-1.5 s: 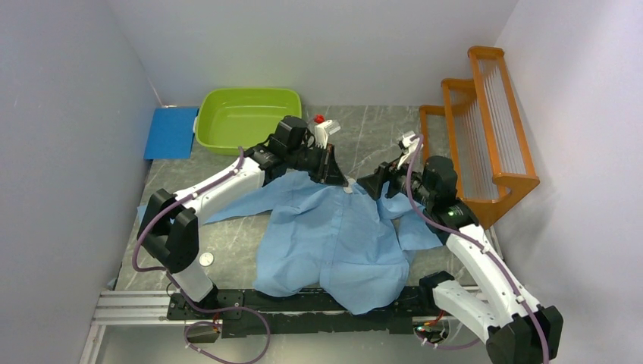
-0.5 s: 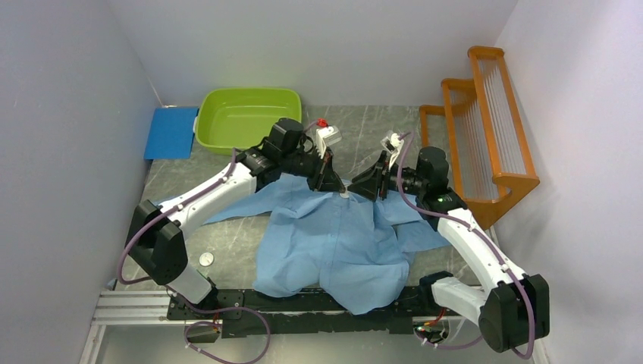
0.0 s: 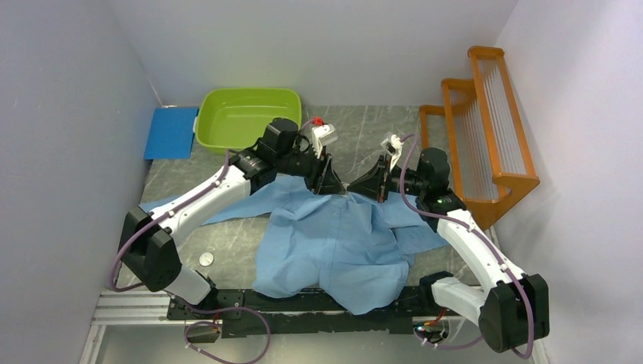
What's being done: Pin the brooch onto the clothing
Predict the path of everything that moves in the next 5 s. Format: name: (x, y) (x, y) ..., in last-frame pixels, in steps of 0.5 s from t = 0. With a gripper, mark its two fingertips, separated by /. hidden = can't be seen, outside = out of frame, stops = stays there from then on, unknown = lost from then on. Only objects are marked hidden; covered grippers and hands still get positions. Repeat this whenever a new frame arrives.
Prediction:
round gold-patterned brooch: (347, 193) (348, 187) (350, 181) (352, 176) (352, 175) (352, 175) (350, 178) (345, 184) (342, 191) stops
robot's left gripper: (341, 183)/(345, 191) (323, 177)/(332, 185) (351, 186)/(354, 191) (346, 184)/(350, 190) (349, 183)/(351, 186) (350, 181)/(351, 184) (351, 182)/(351, 182) (340, 188)/(340, 188) (337, 198)/(337, 198) stops
robot's right gripper: (348, 186)/(348, 186) (354, 180)/(354, 179) (355, 176)/(355, 176) (356, 175)/(357, 175) (356, 176)/(356, 175) (356, 175)/(357, 175) (355, 178)/(358, 171) (354, 192)/(365, 170) (350, 197)/(355, 177) (344, 198)/(346, 188) (339, 200)/(340, 188)

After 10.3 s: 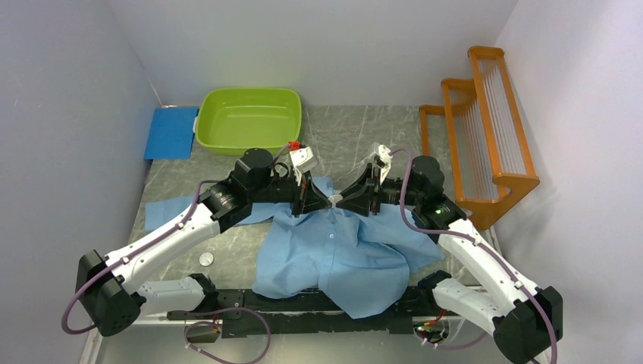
round gold-patterned brooch: (336, 199) (335, 194) (336, 194) (336, 195) (335, 197) (328, 193) hidden hidden (323, 246) stops
robot's left gripper: (332, 204)/(332, 204) (331, 201)/(331, 201) (331, 199)/(331, 199) (332, 200)/(332, 200) (332, 202)/(332, 202) (324, 198)/(324, 198) (324, 207)/(324, 207) (335, 233)/(319, 251) (347, 207)/(345, 241) (311, 162)/(332, 180) (319, 190)/(330, 199)
robot's right gripper: (336, 203)/(337, 195) (335, 197)/(336, 195) (337, 196)/(337, 194) (338, 198)/(339, 196) (338, 195)/(342, 186) (338, 196)/(352, 177) (340, 195)/(358, 183) (342, 217)/(357, 212) (343, 212)/(364, 210) (349, 212)/(373, 210) (352, 219)/(362, 218)

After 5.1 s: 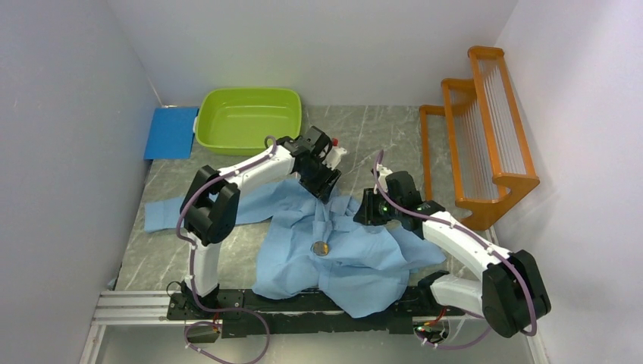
light blue shirt: (323, 242) (323, 238) (322, 209) (323, 202) (326, 197) (328, 192) (327, 196) (325, 203) (322, 213) (319, 223) (316, 229)
round gold-patterned brooch: (320, 247) (325, 231) (321, 191) hidden hidden hidden hidden (353, 170) (352, 174) (350, 180) (350, 183)
robot's left gripper: (318, 194)/(327, 202) (314, 190)/(314, 190) (295, 142)/(295, 142) (281, 124)/(298, 124) (254, 178)/(279, 175) (253, 231)/(274, 225) (270, 231)/(270, 231) (263, 246)/(263, 246) (229, 278)/(250, 269) (234, 228)/(261, 224) (247, 186)/(261, 184)
robot's right gripper: (354, 218)/(360, 218) (359, 187)/(359, 187) (360, 149)/(361, 149) (378, 98)/(381, 99) (372, 112)/(395, 116) (386, 206)/(409, 215) (393, 236)/(399, 240) (397, 228)/(398, 228) (396, 234)/(414, 244) (366, 220)/(389, 224) (346, 191)/(372, 190)

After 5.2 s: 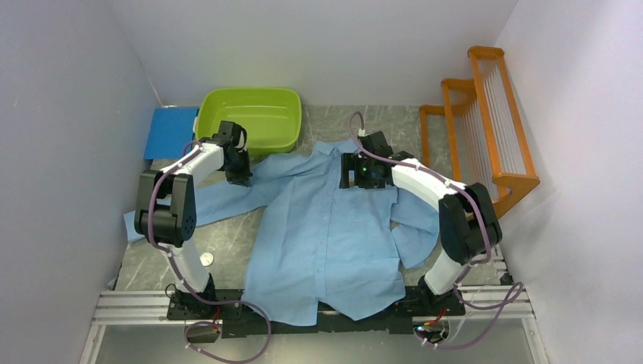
round silver-white brooch: (206, 258) (206, 258) (206, 258) (206, 258) (206, 258) (206, 258) (206, 258) (211, 253) (219, 245) stops
robot's left gripper: (248, 185)/(248, 185) (229, 181)/(232, 180) (206, 179)/(230, 167) (203, 223)/(218, 200) (203, 251)/(207, 230) (212, 270)/(215, 251) (206, 271)/(207, 251) (207, 266)/(209, 252) (231, 251)/(235, 238) (209, 229)/(225, 213) (220, 233)/(229, 226)
robot's right gripper: (341, 186)/(365, 186) (352, 184)/(375, 188) (358, 171)/(380, 175) (352, 179)/(373, 183) (350, 208)/(367, 211) stops

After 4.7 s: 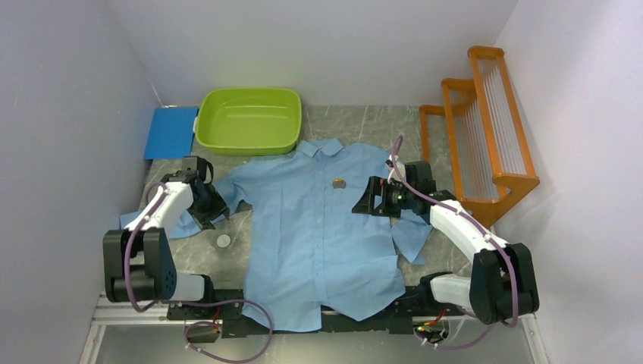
round silver-white brooch: (223, 240) (221, 243) (220, 244) (219, 245) (220, 243) (236, 232) (297, 217) (324, 218) (331, 222) (332, 220) (331, 211)
robot's left gripper: (214, 227)/(227, 218) (222, 241)/(229, 236) (217, 237)/(224, 231) (219, 248)/(221, 245) (221, 245)/(221, 245) (231, 226)/(231, 226) (292, 210)/(292, 210) (332, 218)/(332, 218) (331, 219)/(331, 219) (318, 218)/(336, 220) (297, 209)/(314, 206)
robot's right gripper: (353, 209)/(372, 212) (353, 210)/(372, 213) (353, 210)/(372, 213) (353, 210)/(373, 213) (354, 212)/(374, 214) (353, 211)/(371, 214) (339, 211)/(354, 213) (331, 218)/(337, 219) (335, 218)/(336, 218) (337, 217)/(338, 217) (337, 212)/(337, 212)

